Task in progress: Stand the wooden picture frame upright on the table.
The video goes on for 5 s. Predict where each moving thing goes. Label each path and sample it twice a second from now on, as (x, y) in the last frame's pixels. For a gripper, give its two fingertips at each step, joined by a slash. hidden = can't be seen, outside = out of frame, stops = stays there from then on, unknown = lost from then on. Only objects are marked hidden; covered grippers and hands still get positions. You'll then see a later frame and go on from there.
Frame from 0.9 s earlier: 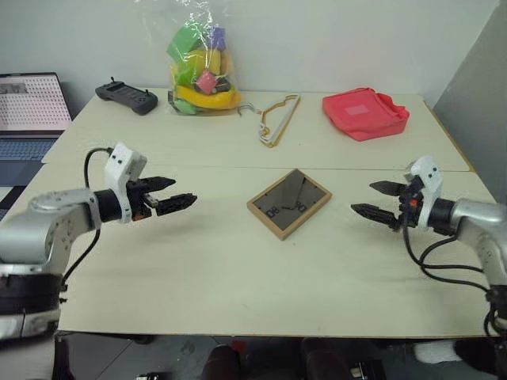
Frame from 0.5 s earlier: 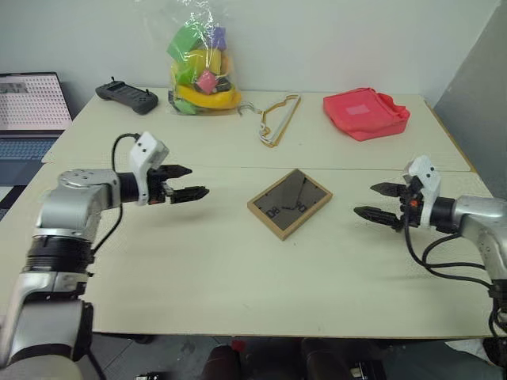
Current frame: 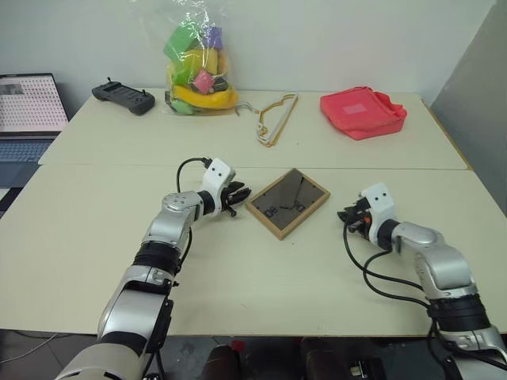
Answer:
wooden picture frame: (288, 203) (284, 199) (269, 214) (254, 230) (253, 233) (252, 235) (242, 235) (241, 212) (244, 196) (252, 199) (256, 206)
left gripper: (245, 184)/(251, 191) (257, 207)/(258, 209) (234, 231)/(236, 234) (212, 255)/(214, 259) (216, 262)/(219, 260) (234, 257)/(238, 254) (243, 256)/(249, 251) (240, 237)/(244, 234) (240, 226)/(243, 223) (244, 229)/(248, 226) (247, 235)/(250, 232)
right gripper: (344, 208)/(337, 213) (311, 201)/(308, 207) (304, 212)/(302, 216) (298, 222)/(296, 225) (292, 219)/(290, 222) (279, 225)/(277, 228) (271, 225)/(269, 229) (274, 183)/(271, 194) (260, 161)/(251, 183) (252, 175)/(244, 207) (297, 170)/(291, 206)

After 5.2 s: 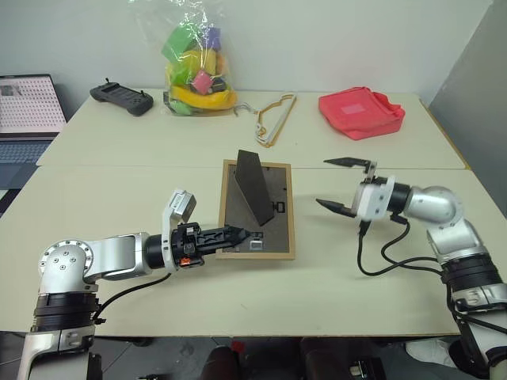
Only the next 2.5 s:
wooden picture frame: (257, 209) (262, 214) (263, 206) (263, 166) (262, 172) (269, 169)
left gripper: (247, 237)/(251, 234) (251, 241)/(255, 238) (241, 236)/(245, 233) (197, 208)/(207, 206) (197, 215)/(227, 228) (196, 207)/(225, 220)
right gripper: (323, 161)/(315, 199) (279, 169)/(274, 198) (271, 184)/(271, 192) (269, 168)/(266, 177) (268, 192)/(262, 198) (288, 193)/(272, 210)

